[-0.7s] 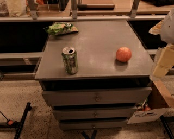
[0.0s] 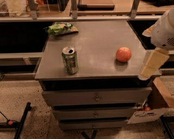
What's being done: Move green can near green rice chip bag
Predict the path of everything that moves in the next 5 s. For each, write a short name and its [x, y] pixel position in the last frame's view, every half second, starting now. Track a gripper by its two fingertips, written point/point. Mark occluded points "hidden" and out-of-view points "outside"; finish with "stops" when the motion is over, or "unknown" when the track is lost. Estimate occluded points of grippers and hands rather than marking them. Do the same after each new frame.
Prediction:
robot gripper with yellow fingers: [142, 78]/[143, 34] [125, 73]/[130, 33] [117, 71]/[123, 32] [110, 69]/[116, 31] [93, 70]/[99, 33] [79, 72]/[86, 36] [73, 72]/[80, 40] [66, 72]/[73, 44] [63, 68]/[68, 47] [61, 64]/[65, 49] [61, 63]/[64, 48]

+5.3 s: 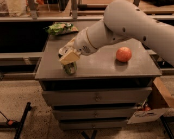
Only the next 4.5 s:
green soda can: [68, 60] [75, 43] [78, 33] [76, 26] [73, 25] [72, 26] [71, 27] [80, 28] [83, 29] [83, 29]
robot gripper with yellow fingers: [61, 61]/[64, 47] [68, 44]/[71, 30] [70, 33]/[74, 21] [68, 25]/[72, 14] [65, 23]/[70, 14] [64, 24]/[69, 15] [63, 25]/[68, 16] [59, 31]/[68, 18] [58, 33]/[69, 18] [60, 27]/[71, 14]

